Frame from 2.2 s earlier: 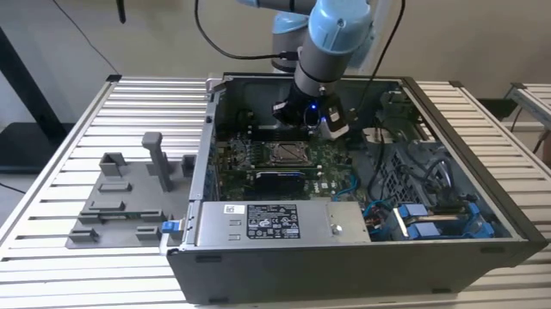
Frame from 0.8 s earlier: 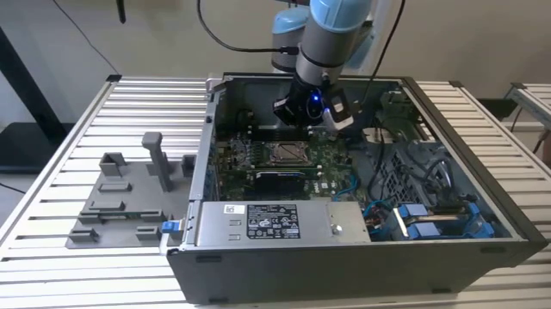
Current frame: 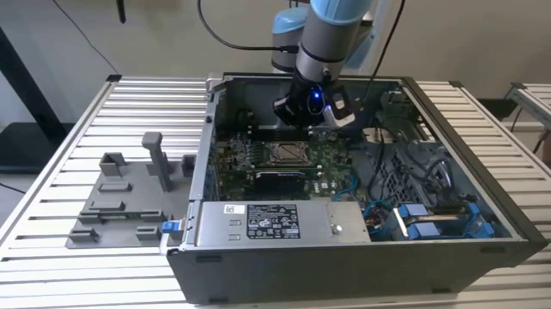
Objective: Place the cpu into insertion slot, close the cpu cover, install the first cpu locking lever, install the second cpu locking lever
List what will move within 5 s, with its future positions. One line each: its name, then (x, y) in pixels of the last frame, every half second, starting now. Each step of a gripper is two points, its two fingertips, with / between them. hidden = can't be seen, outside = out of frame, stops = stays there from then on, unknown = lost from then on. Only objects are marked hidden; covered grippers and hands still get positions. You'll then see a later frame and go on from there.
gripper: (297, 136)/(296, 136) (296, 136)/(296, 136) (296, 136)/(296, 136) (297, 134)/(297, 134) (297, 136)/(297, 136) (295, 139)/(295, 139) (292, 141)/(291, 141) (289, 144)/(289, 144) (285, 144)/(285, 144) (281, 145)/(281, 145) (278, 146)/(278, 146)

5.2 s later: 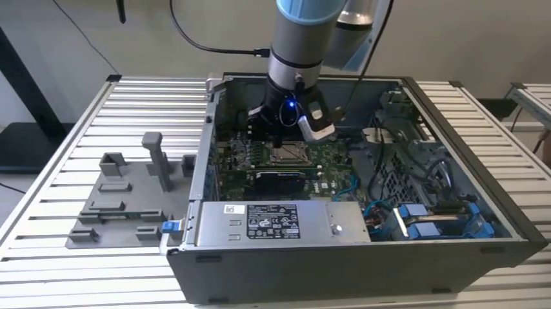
gripper: (277, 146)/(277, 146) (276, 147)/(276, 147) (275, 148)/(275, 148) (275, 149)/(274, 149) (274, 150)/(274, 150) (272, 151)/(272, 151) (270, 153)/(270, 153) (269, 155)/(269, 155) stops

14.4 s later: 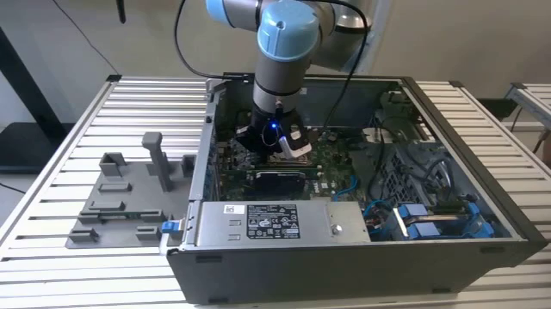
gripper: (263, 162)/(263, 162) (263, 162)/(263, 162) (263, 162)/(263, 162) (263, 163)/(263, 163) (263, 163)/(263, 163) (263, 164)/(263, 164) (264, 165)/(264, 165) (264, 166)/(264, 166) (264, 163)/(264, 163) (265, 157)/(264, 157) (265, 149)/(265, 149)

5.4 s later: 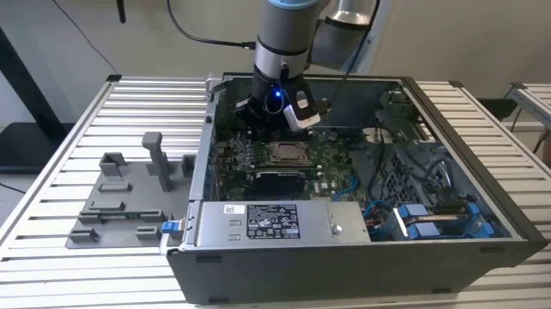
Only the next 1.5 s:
gripper: (265, 142)/(265, 142) (266, 134)/(266, 134) (267, 124)/(266, 124) (267, 115)/(267, 115)

